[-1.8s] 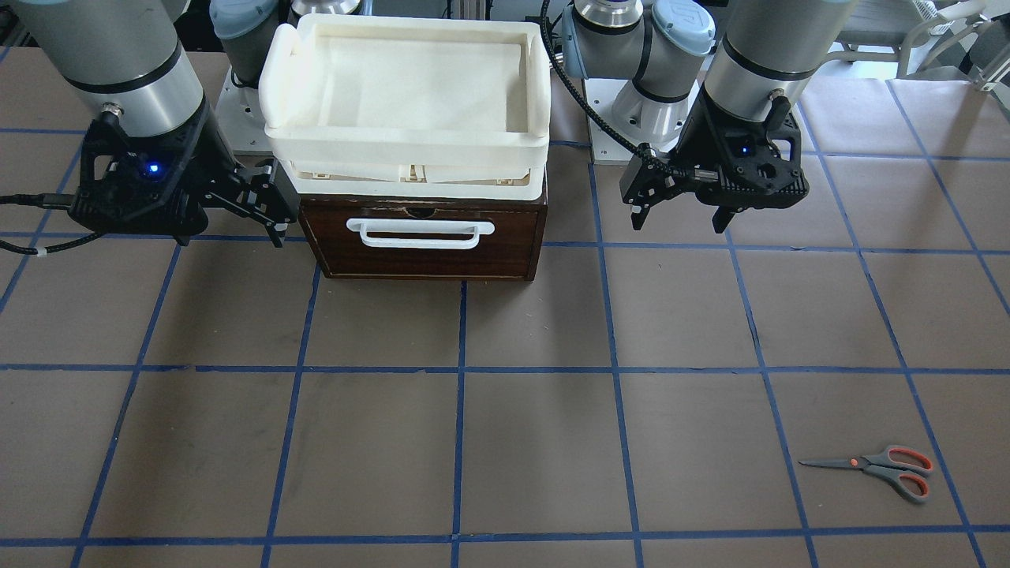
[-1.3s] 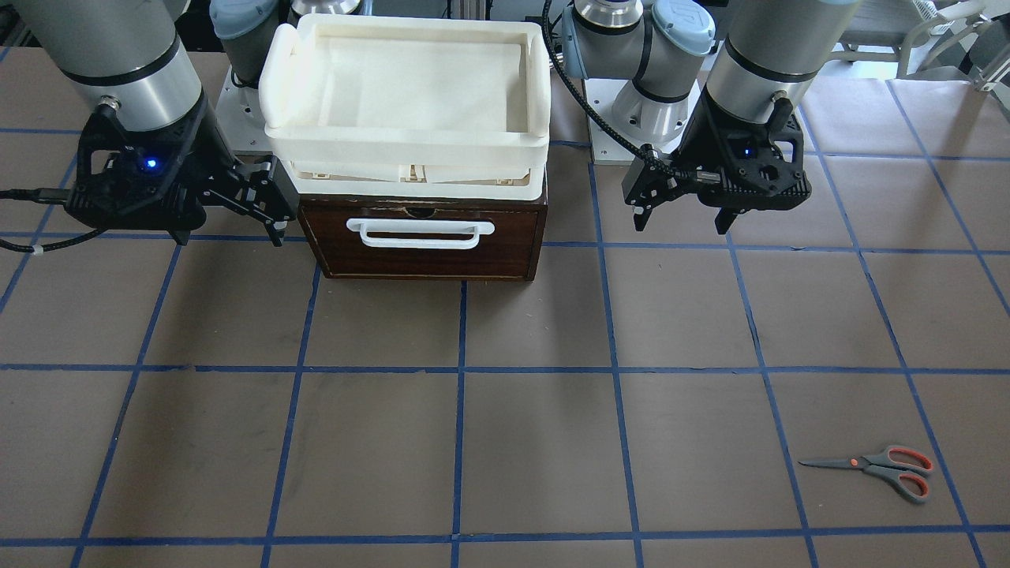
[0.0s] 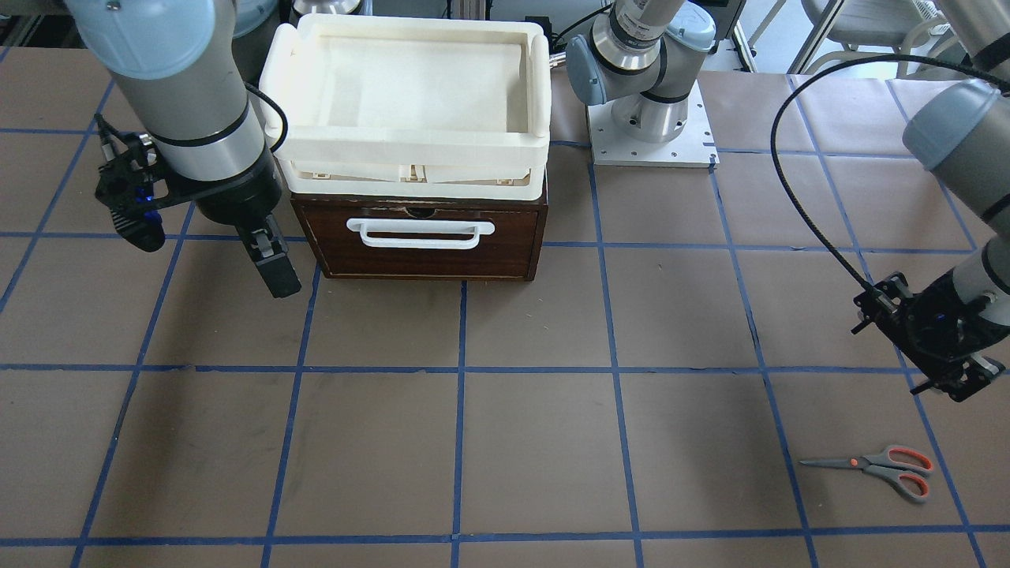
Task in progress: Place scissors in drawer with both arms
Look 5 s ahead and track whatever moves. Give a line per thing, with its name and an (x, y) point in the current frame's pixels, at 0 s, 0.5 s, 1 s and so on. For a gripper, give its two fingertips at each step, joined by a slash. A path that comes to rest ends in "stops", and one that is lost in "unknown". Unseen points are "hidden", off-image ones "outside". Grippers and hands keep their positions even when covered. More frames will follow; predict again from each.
robot's left gripper: (909, 388)/(855, 334) (921, 456)/(894, 393) (910, 492)/(890, 432) (887, 488)/(875, 431) (877, 476)/(867, 420) (877, 473)/(866, 424) (877, 472)/(867, 428) (879, 473)/(869, 430) (876, 473)/(867, 432) stops
robot's right gripper: (290, 289)/(264, 227) (350, 297)/(338, 233) (395, 303)/(391, 241) (418, 303)/(415, 242) (423, 296)/(423, 236) (419, 284)/(420, 225) (417, 279)/(418, 220) (417, 282)/(420, 224) (418, 287)/(420, 229) (418, 288)/(421, 231) (421, 295)/(422, 237)

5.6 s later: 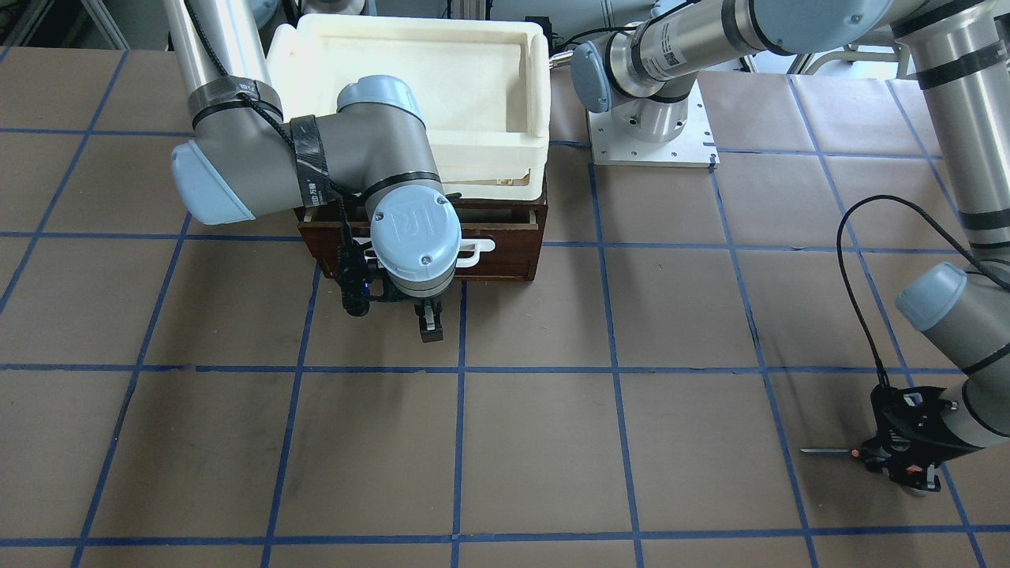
orange and grey scissors: (881, 459) (878, 456) (876, 453) (868, 442) (858, 427) (847, 413) (842, 405) (838, 400) (835, 395) stops
wooden drawer with white handle: (421, 215) (421, 222) (420, 229) (419, 237) (419, 245) (418, 253) (416, 262) (412, 272) (408, 282) (405, 280) (402, 270)
robot's left gripper: (870, 469)/(865, 448) (869, 469)/(864, 448) (868, 465)/(864, 443) (859, 450)/(855, 428) (852, 435)/(848, 411) (837, 417)/(833, 393) (831, 409)/(827, 385) stops
robot's right gripper: (427, 313)/(421, 255) (429, 324)/(417, 266) (433, 339)/(418, 282) (435, 359)/(418, 302) (435, 370)/(417, 312) (438, 388)/(419, 330) (426, 401)/(407, 341) (417, 410)/(399, 351) (418, 418)/(400, 358) (416, 418)/(397, 357) (413, 405)/(395, 343)

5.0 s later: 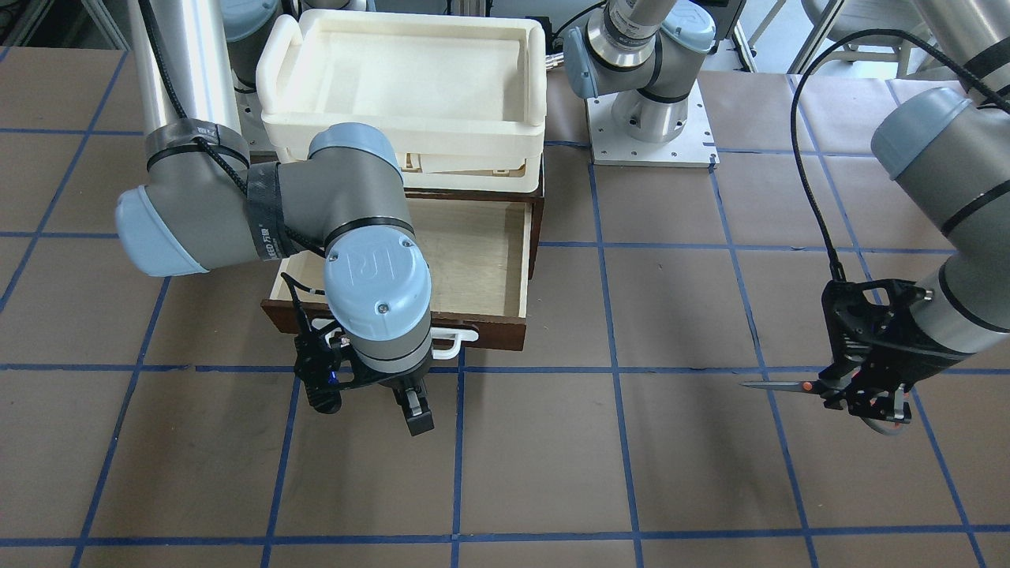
orange and grey scissors: (833, 393) (833, 393) (833, 393) (828, 389) (820, 384) (716, 334) (614, 299) (523, 274) (482, 270) (458, 272) (445, 274)
robot's left gripper: (827, 404)/(822, 380) (826, 404)/(821, 380) (826, 404)/(821, 380) (823, 404)/(819, 379) (810, 392)/(805, 368) (710, 341)/(707, 317) (574, 300)/(573, 276) (505, 279)/(502, 256) (461, 277)/(459, 255) (441, 279)/(440, 258) (437, 281)/(436, 260)
robot's right gripper: (414, 405)/(395, 343) (417, 399)/(400, 338) (414, 392)/(397, 329) (387, 376)/(363, 312) (294, 356)/(243, 299) (229, 326)/(156, 282) (149, 268)/(70, 227) (181, 242)/(96, 219) (209, 225)/(125, 212) (215, 215)/(129, 205) (216, 212)/(130, 202)

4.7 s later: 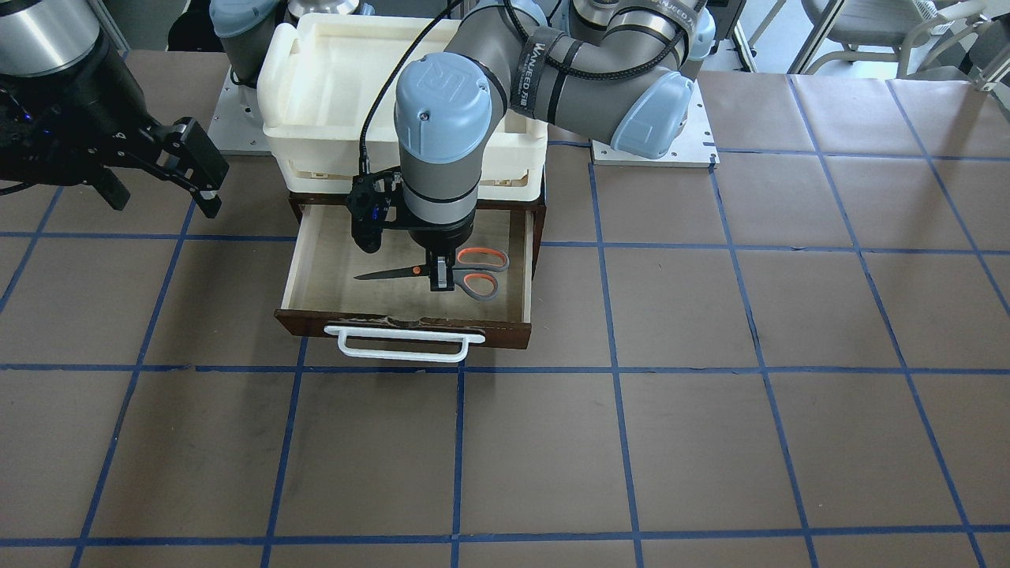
robot's left gripper: (439, 281)/(438, 260) (436, 282)/(435, 261) (435, 286)/(435, 265) (430, 288)/(430, 268) (428, 287)/(428, 266) (428, 296)/(428, 250) (429, 294)/(425, 236) (508, 280)/(482, 218) (644, 266)/(579, 220) (730, 222)/(650, 208) (716, 192)/(641, 188)
robot's right gripper: (215, 213)/(130, 203) (223, 208)/(138, 199) (248, 203)/(164, 195) (252, 203)/(168, 195) (251, 203)/(167, 194) (253, 202)/(169, 193) (260, 204)/(178, 193) stops

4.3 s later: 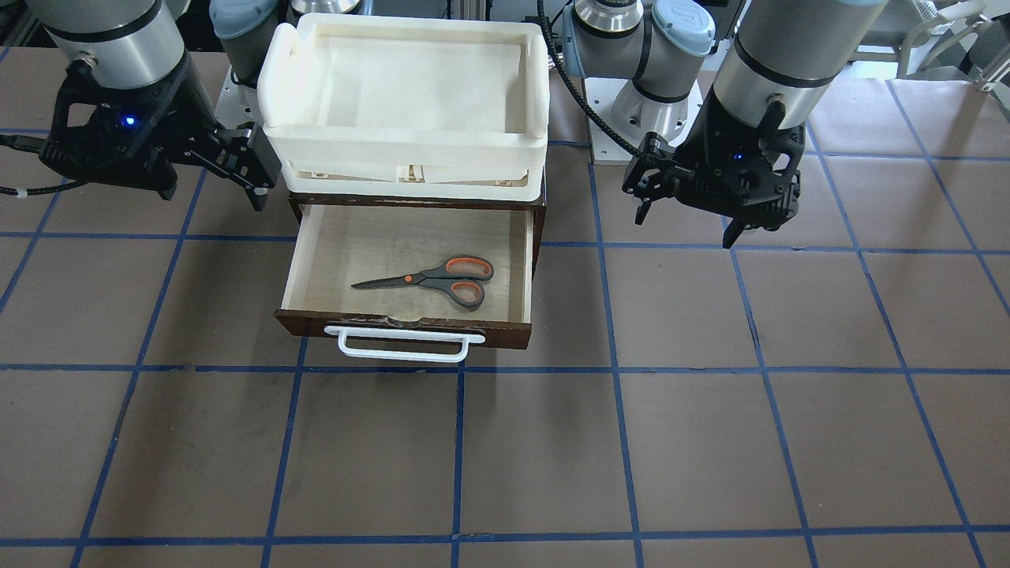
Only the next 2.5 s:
robot's left gripper: (716, 242)/(638, 220) (720, 198)/(643, 191) (714, 188)/(639, 186) stops

